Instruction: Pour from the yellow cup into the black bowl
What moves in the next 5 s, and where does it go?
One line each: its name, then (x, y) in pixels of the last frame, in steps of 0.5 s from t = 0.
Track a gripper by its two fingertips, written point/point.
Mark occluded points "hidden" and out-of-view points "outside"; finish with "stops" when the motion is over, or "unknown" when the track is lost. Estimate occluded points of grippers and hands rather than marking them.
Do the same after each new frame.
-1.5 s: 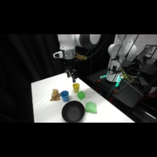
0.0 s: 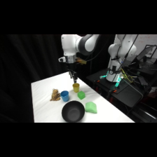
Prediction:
yellow cup: (76, 88) (76, 88) (76, 88) (76, 88) (75, 88) (73, 85) (71, 83) (71, 87) (73, 97) (79, 102) (84, 107)
gripper: (72, 78)/(75, 83) (75, 82)/(78, 87) (76, 85)/(78, 90) (76, 87)/(77, 91) (75, 90)/(76, 90) (74, 87)/(74, 88) (72, 84)/(72, 84) (72, 89)/(72, 89) (75, 100)/(76, 101) (84, 108)/(85, 108) (87, 105)/(88, 105)

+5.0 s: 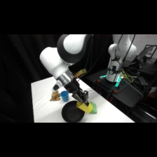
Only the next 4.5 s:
yellow cup: (84, 107) (85, 106) (80, 106) (73, 98) (72, 94) (72, 90) (71, 87) (72, 89) stops
gripper: (87, 105)/(88, 105) (87, 104)/(88, 104) (82, 104)/(83, 104) (77, 98)/(77, 99) (70, 87)/(70, 87) (70, 83)/(71, 83) (72, 86)/(72, 86) (72, 90)/(72, 90) (71, 89)/(71, 91) (70, 84)/(71, 89)

